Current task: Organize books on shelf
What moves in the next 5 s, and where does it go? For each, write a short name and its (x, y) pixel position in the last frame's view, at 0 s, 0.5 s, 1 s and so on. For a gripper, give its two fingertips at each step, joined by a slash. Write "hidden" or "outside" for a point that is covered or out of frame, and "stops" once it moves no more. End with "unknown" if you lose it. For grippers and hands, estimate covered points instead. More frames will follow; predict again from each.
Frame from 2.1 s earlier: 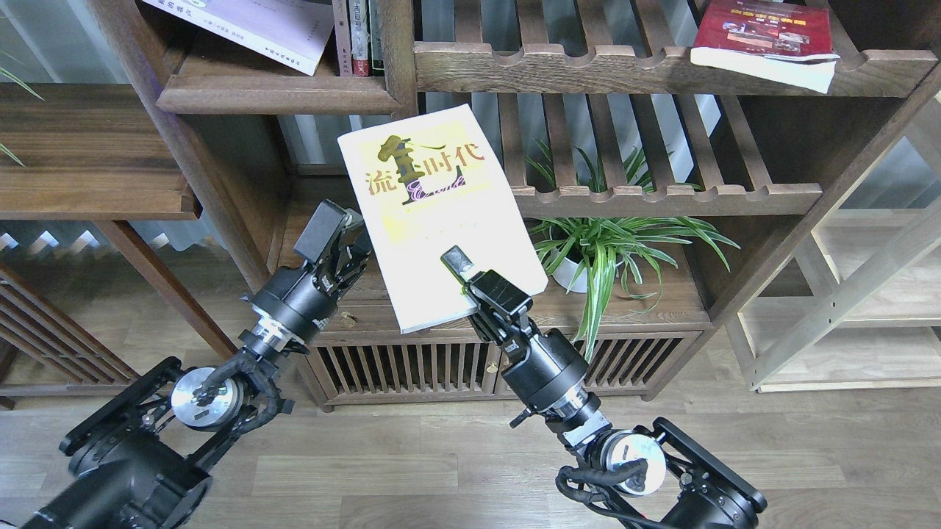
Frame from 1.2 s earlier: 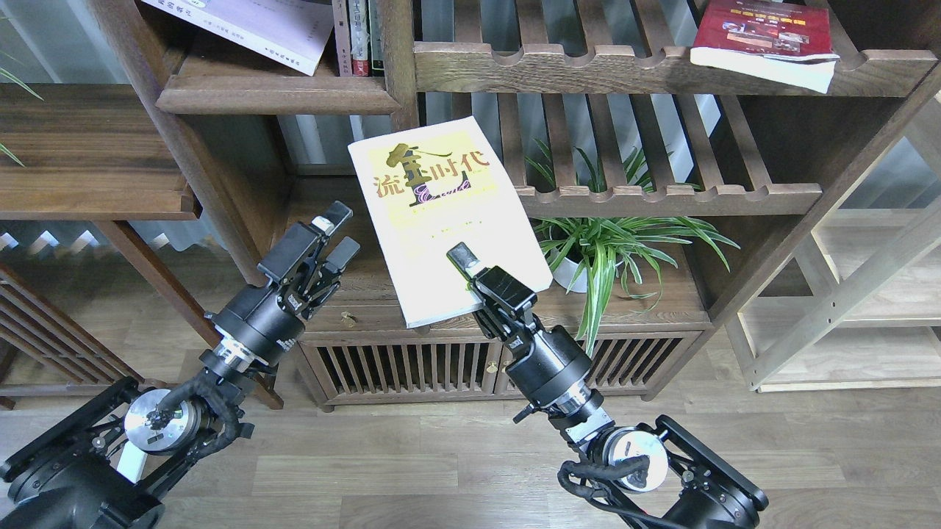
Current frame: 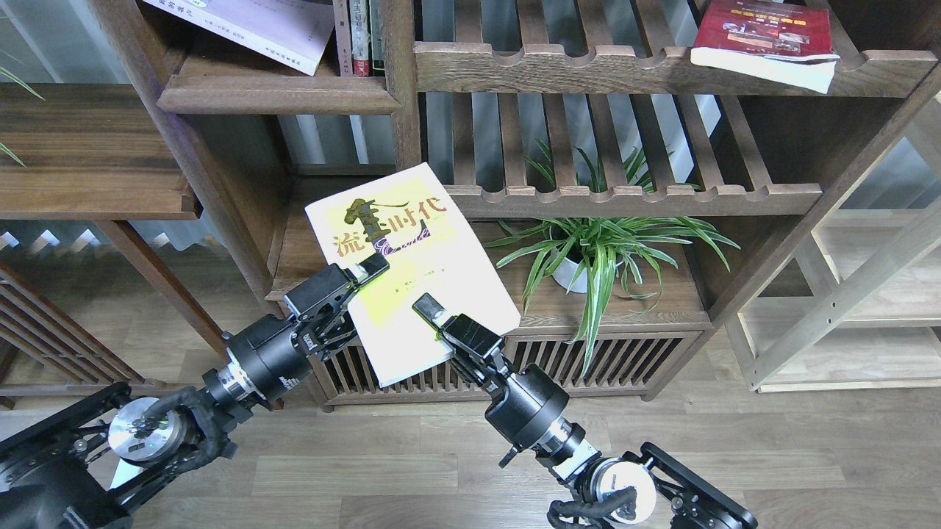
yellow and white book: (412, 272) (404, 284) (397, 296) (399, 292) (400, 291) (391, 293) (328, 280) (216, 212) (152, 92) (123, 11) (118, 3)
robot's left gripper: (376, 254)/(416, 303) (371, 267)/(404, 313) (385, 284)/(410, 323) (397, 289)/(408, 306) (406, 293)/(408, 295) (400, 297)/(402, 299) (342, 293)/(343, 295) (227, 233)/(228, 234) outside outside outside
robot's right gripper: (416, 299)/(414, 301) (410, 311)/(408, 312) (400, 325)/(398, 327) (395, 329)/(394, 331) (399, 325)/(389, 336) (420, 309)/(381, 353) (474, 273)/(429, 313) (532, 289)/(491, 324) (523, 300)/(484, 337) (514, 305)/(475, 344) (509, 306)/(471, 346)

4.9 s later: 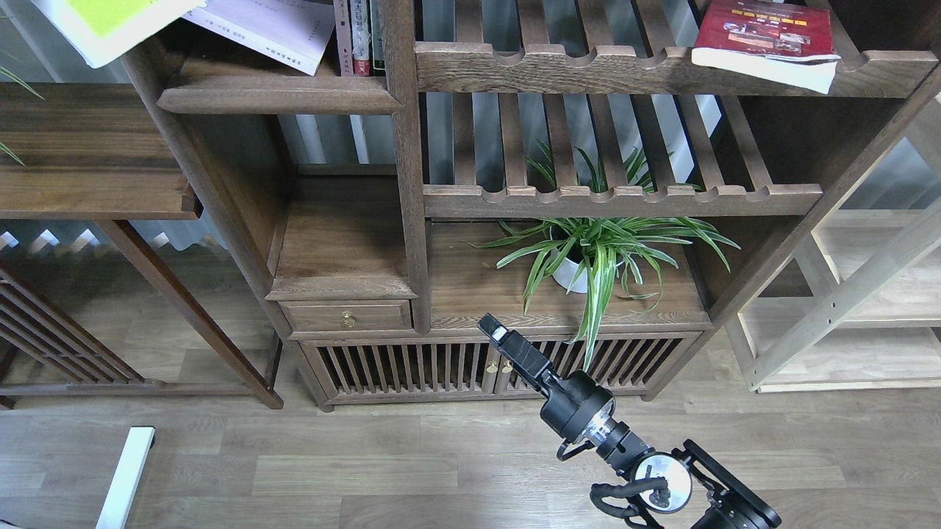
yellow and white book: (115, 3) (135, 3) (202, 6) (232, 2) (256, 0) (285, 10) (299, 15) (302, 15) (291, 16) (271, 18) (271, 18)
robot's right gripper: (510, 307)/(472, 346) (503, 309)/(465, 349) (499, 309)/(462, 349) (493, 308)/(456, 349) (485, 302)/(447, 345) (483, 301)/(446, 344) (479, 304)/(442, 347) (474, 308)/(437, 352) (471, 311)/(434, 356) (473, 308)/(436, 352) (490, 247)/(448, 288)

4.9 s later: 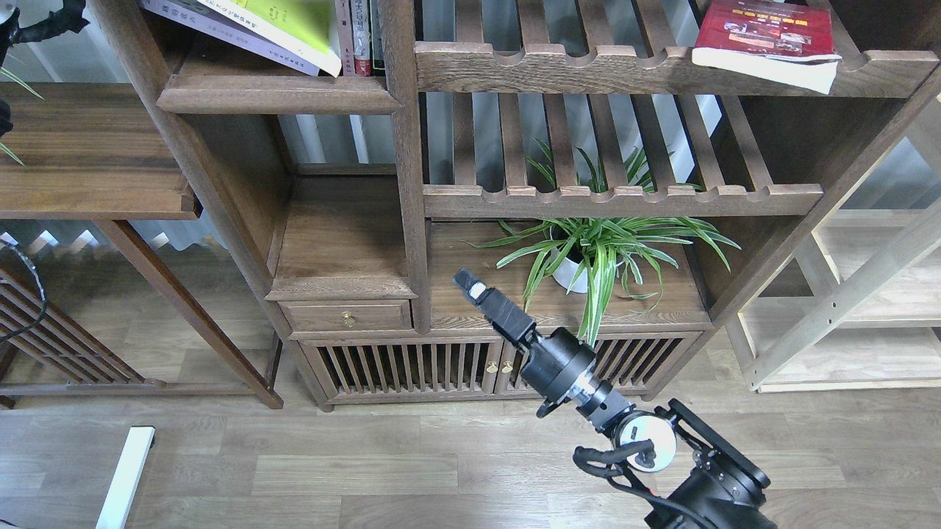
red book: (765, 37) (765, 37) (765, 37) (765, 37) (765, 37) (765, 37) (765, 37) (765, 37) (765, 35) (780, 31) (797, 26)
robot's left gripper: outside outside outside/(359, 16) (370, 96)/(430, 179) (377, 117)/(436, 199) (359, 127)/(420, 205) (353, 122)/(415, 200) (354, 123)/(415, 201) (355, 124)/(416, 202) (350, 119)/(412, 197) (347, 124)/(409, 201)
robot's right gripper: (485, 256)/(444, 299) (516, 209)/(468, 245) (570, 158)/(516, 189) (629, 121)/(571, 140) (713, 112)/(655, 121) (787, 88)/(726, 94) (802, 63)/(740, 71) (781, 48)/(727, 55) (771, 53)/(739, 56) (778, 47)/(768, 47) (784, 36)/(780, 36)

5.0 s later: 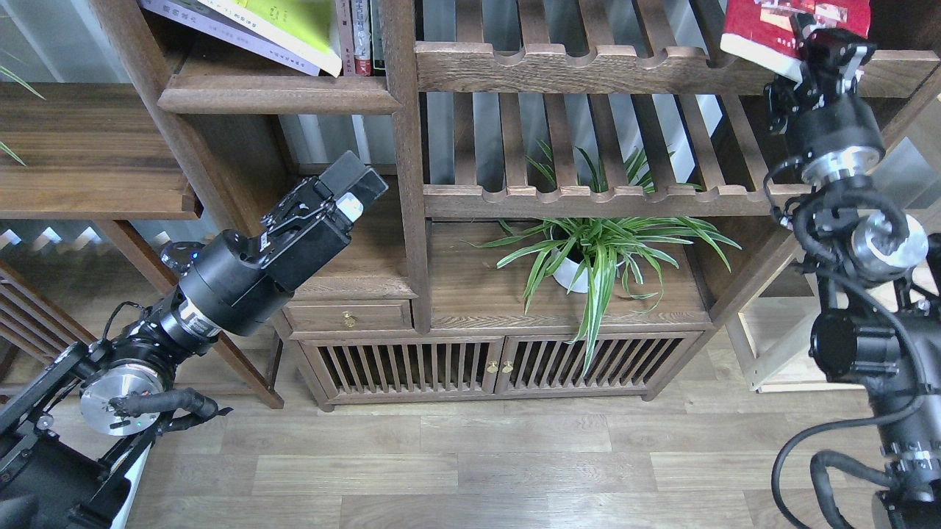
red book: (795, 26) (825, 26) (709, 44) (600, 64) (492, 91) (388, 144) (352, 191) (356, 203) (352, 206) (317, 183) (277, 157)
robot's left gripper: (347, 124)/(409, 201) (361, 137)/(425, 212) (370, 140)/(437, 213) (368, 146)/(432, 211) (358, 171)/(416, 230) (327, 148)/(385, 205) (335, 158)/(375, 205) (383, 221)/(383, 221) (383, 222)/(383, 222) (365, 211)/(365, 211) (311, 173)/(311, 173)
robot's right gripper: (784, 35)/(780, 35) (805, 21)/(802, 21) (698, 51)/(695, 52) (601, 95)/(598, 96) (501, 108)/(499, 109) (391, 173)/(388, 175) (367, 246)/(365, 249) (371, 250)/(368, 254) (393, 233)/(360, 270) (441, 193)/(392, 242) (515, 179)/(465, 214)

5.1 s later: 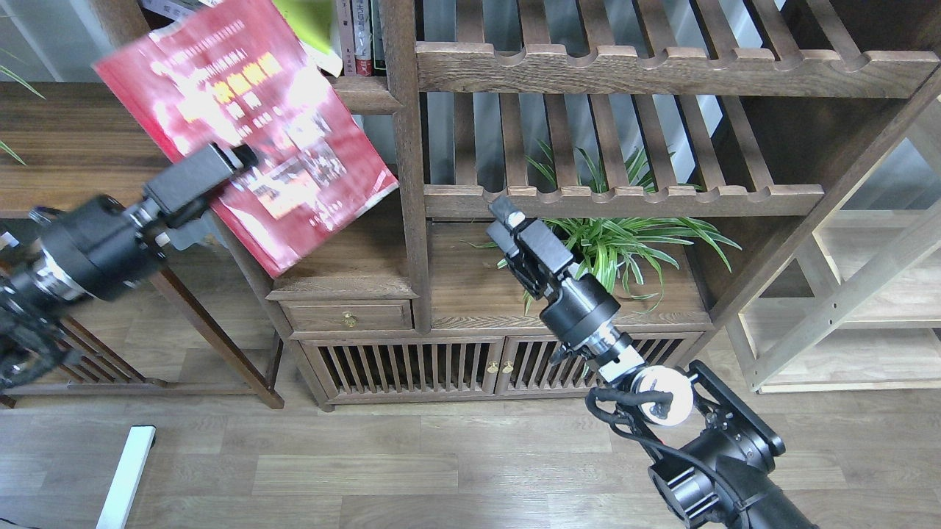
red book: (247, 126) (194, 41) (223, 18) (235, 3) hidden hidden hidden (275, 0) (303, 8) (289, 13) (282, 13)
robot's left gripper: (286, 146)/(286, 146) (203, 13)/(203, 13) outside outside outside outside outside outside outside outside outside
robot's right gripper: (514, 193)/(466, 230) (505, 227)/(462, 267) (500, 237)/(458, 279) (490, 247)/(450, 291) (486, 261)/(447, 305) stops

